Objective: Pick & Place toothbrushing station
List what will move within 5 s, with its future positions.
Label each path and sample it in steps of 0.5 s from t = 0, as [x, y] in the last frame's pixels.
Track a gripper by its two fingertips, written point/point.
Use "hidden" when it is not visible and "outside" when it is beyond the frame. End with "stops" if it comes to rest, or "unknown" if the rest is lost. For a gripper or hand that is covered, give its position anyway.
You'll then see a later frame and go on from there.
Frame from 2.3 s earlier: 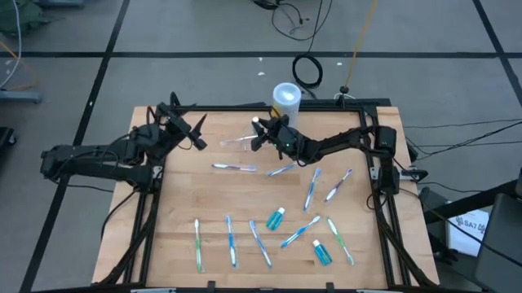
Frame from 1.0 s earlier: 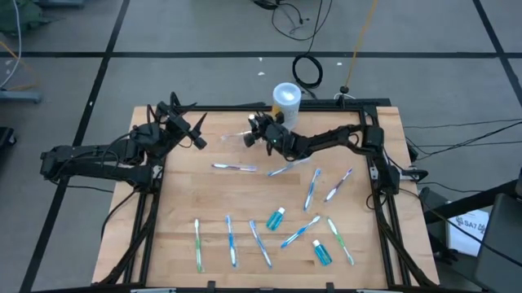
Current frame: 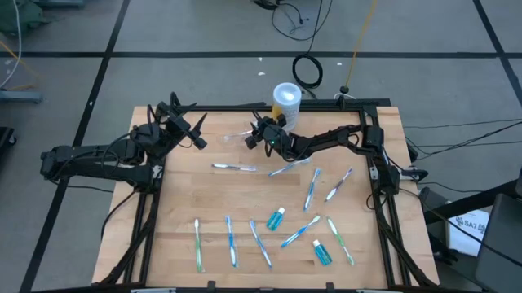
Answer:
blue and white toothbrush: [289, 167] [289, 167] [289, 167] [289, 167] [289, 167] [289, 166] [289, 164] [288, 156] [277, 156] [263, 157] [263, 159]
robot's left gripper: [197, 103]/[206, 112] [197, 103]/[206, 113] [198, 107]/[207, 116] [198, 110]/[207, 119] [195, 106]/[205, 114] [198, 105]/[208, 112] [203, 94]/[213, 102] [201, 95]/[211, 102] [217, 112]/[225, 122] [241, 149]/[242, 158] [254, 162]/[256, 170]
robot's right gripper: [251, 123]/[257, 119] [251, 120]/[257, 115] [281, 136]/[286, 129] [292, 159]/[294, 151] [295, 167]/[297, 160] [297, 167]/[299, 160] [299, 170]/[300, 167] [294, 158]/[294, 158] [287, 143]/[287, 143] [268, 152]/[268, 152] [267, 154]/[266, 154]

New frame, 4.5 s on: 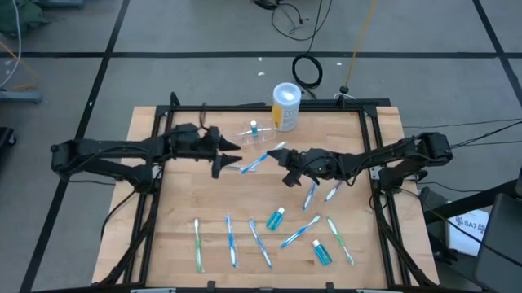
blue and white toothbrush: [263, 157] [263, 159] [263, 159] [262, 154] [257, 133] [251, 112] [260, 114] [264, 119] [265, 123] stops
robot's left gripper: [241, 149]/[242, 158] [254, 162]/[256, 170] [256, 166]/[257, 170] [256, 164]/[256, 165] [243, 137]/[244, 138] [241, 121]/[241, 123] [253, 125]/[254, 126] [258, 130]/[258, 131] [258, 129]/[259, 131] [258, 129]/[259, 132] [256, 128]/[259, 135]
robot's right gripper: [268, 152]/[268, 152] [267, 154]/[266, 154] [267, 154]/[266, 154] [271, 149]/[270, 147] [276, 128]/[277, 125] [275, 115]/[278, 110] [273, 119]/[274, 114] [273, 123]/[274, 115] [274, 120]/[275, 115] stops

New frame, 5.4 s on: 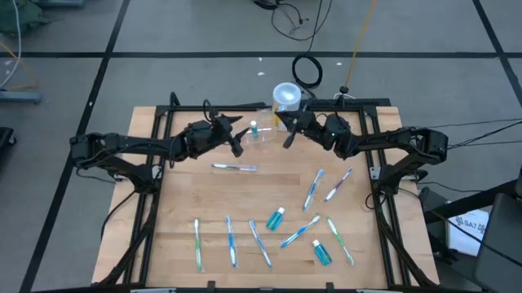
blue and white toothbrush: [272, 112] [273, 115] [273, 119] [275, 121] stops
robot's left gripper: [243, 118]/[250, 128] [238, 119]/[245, 130] [238, 120]/[244, 131] [239, 117]/[246, 127] [238, 118]/[245, 129] [242, 128]/[247, 139] [241, 164]/[241, 176] [239, 164]/[241, 175] [245, 165]/[246, 176] [244, 172]/[245, 177] [245, 176]/[245, 177]
robot's right gripper: [276, 110]/[276, 110] [271, 114]/[271, 114] [268, 118]/[268, 118] [270, 123]/[273, 119] [288, 123]/[293, 118] [293, 121]/[297, 116] [289, 107]/[294, 102] [293, 103]/[298, 97] stops

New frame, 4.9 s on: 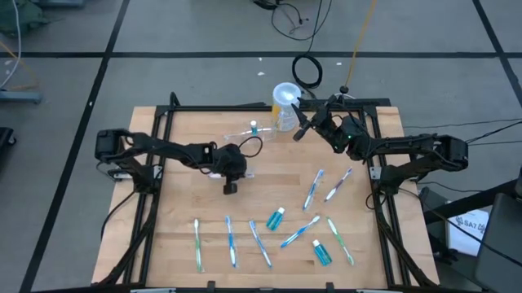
purple and white toothbrush: [232, 175] [227, 164] [222, 135] [229, 118] [237, 114] [240, 117] [243, 119] stops
robot's left gripper: [245, 177]/[245, 177] [241, 162]/[241, 163] [237, 132]/[237, 132] [238, 110]/[239, 110] [244, 107]/[244, 108] [246, 113]/[246, 113] [244, 115]/[245, 116] [238, 111]/[244, 116] [229, 108]/[234, 113] [233, 114]/[238, 120] [237, 115]/[241, 122]
robot's right gripper: [292, 103]/[297, 98] [292, 104]/[297, 99] [291, 105]/[296, 100] [291, 105]/[296, 100] [291, 105]/[296, 100] [291, 105]/[296, 101] [290, 107]/[295, 102] [290, 109]/[294, 104] [284, 120]/[288, 114] [277, 159]/[276, 152] [271, 196]/[269, 190]

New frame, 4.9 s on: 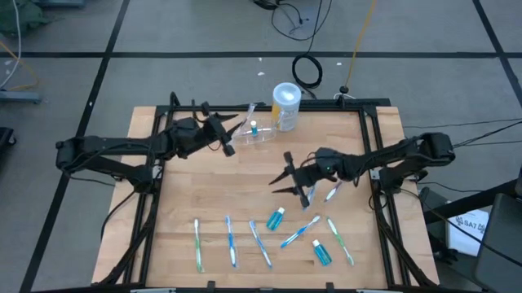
small blue mouthwash bottle: [276, 219] [276, 219] [276, 220] [276, 220] [276, 220] [277, 223] [277, 224] [275, 222] [272, 204] [268, 181] [262, 168]
robot's left gripper: [238, 114]/[242, 122] [232, 108]/[237, 115] [231, 110]/[235, 117] [230, 113]/[235, 119] [230, 113]/[234, 120] [230, 113]/[234, 120] [229, 115]/[233, 121] [229, 115]/[233, 122] [229, 115]/[233, 121] [241, 131]/[243, 138] [253, 152]/[254, 161]
robot's right gripper: [272, 191]/[269, 184] [275, 209]/[272, 200] [283, 216]/[278, 207] [282, 213]/[276, 205] [283, 214]/[278, 209] [284, 219]/[279, 213] [284, 220]/[278, 213] [283, 218]/[279, 214] [279, 205]/[276, 201] [275, 175]/[273, 173] [272, 162]/[270, 161]

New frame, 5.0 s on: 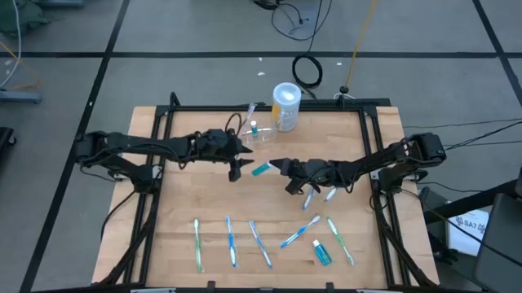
small blue mouthwash bottle: [262, 168] [260, 159] [258, 161] [257, 157] [256, 140] [256, 131] [261, 133] [263, 134] [263, 134] [263, 128] [264, 125]
robot's left gripper: [253, 152]/[254, 161] [254, 157]/[256, 167] [256, 160]/[257, 169] [256, 160]/[256, 165] [255, 146]/[255, 151] [251, 127]/[252, 132] [262, 133]/[262, 138] [263, 134]/[263, 140] [263, 132]/[263, 141] [255, 120]/[259, 131] [236, 113]/[242, 123]
robot's right gripper: [272, 162]/[270, 161] [271, 152]/[269, 152] [268, 155]/[267, 155] [268, 156]/[267, 154] [278, 134]/[279, 129] [270, 128]/[272, 119] [268, 137]/[268, 128] [268, 133]/[268, 127] [268, 133]/[268, 128] [267, 128]/[269, 122] [263, 124]/[264, 119]

